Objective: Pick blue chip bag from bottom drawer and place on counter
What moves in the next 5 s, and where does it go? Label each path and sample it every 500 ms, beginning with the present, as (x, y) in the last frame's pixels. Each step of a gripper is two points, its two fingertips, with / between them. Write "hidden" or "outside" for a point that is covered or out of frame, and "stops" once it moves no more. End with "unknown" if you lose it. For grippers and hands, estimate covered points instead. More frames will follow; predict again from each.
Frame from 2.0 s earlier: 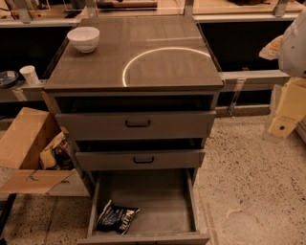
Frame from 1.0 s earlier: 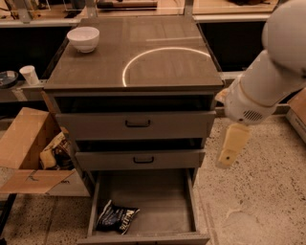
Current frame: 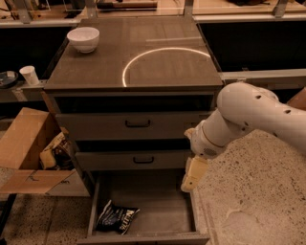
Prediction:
robot gripper with yellow fingers: (185, 190)/(185, 133) (170, 203)/(170, 149) (155, 215)/(156, 165) (140, 227)/(144, 179) (128, 234)/(135, 190) (129, 238)/(136, 196) (132, 234)/(137, 192) (130, 229)/(133, 190) (126, 228)/(131, 191) (123, 226)/(128, 192) (122, 223)/(126, 198)

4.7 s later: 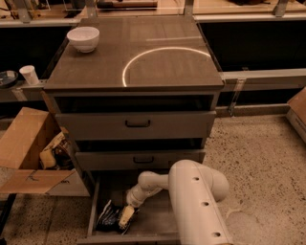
blue chip bag: (116, 218) (115, 216) (114, 213) (120, 208) (126, 203) (129, 197) (125, 190) (120, 179) (118, 163) (119, 149) (124, 126)
robot gripper with yellow fingers: (122, 226)/(127, 193) (122, 221)/(126, 200) (123, 216)/(125, 207) (130, 212)/(132, 204) (137, 208)/(139, 200) (141, 204)/(143, 195) (139, 197)/(141, 187) (135, 186)/(137, 175) (134, 171)/(137, 159) (136, 158)/(140, 146) (141, 136)/(145, 125)

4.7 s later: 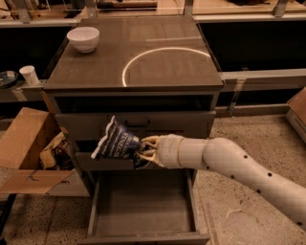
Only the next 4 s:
blue chip bag: (120, 144) (126, 117) (133, 89) (140, 61) (149, 37) (162, 36) (169, 39) (166, 45) (172, 54)
robot gripper with yellow fingers: (137, 154)/(141, 142) (143, 128)/(148, 117) (149, 102)/(155, 91) (155, 75)/(161, 65) (161, 52)/(169, 43) (171, 50)/(179, 42) (176, 51)/(184, 44) (174, 53)/(184, 44) (164, 60)/(185, 42)

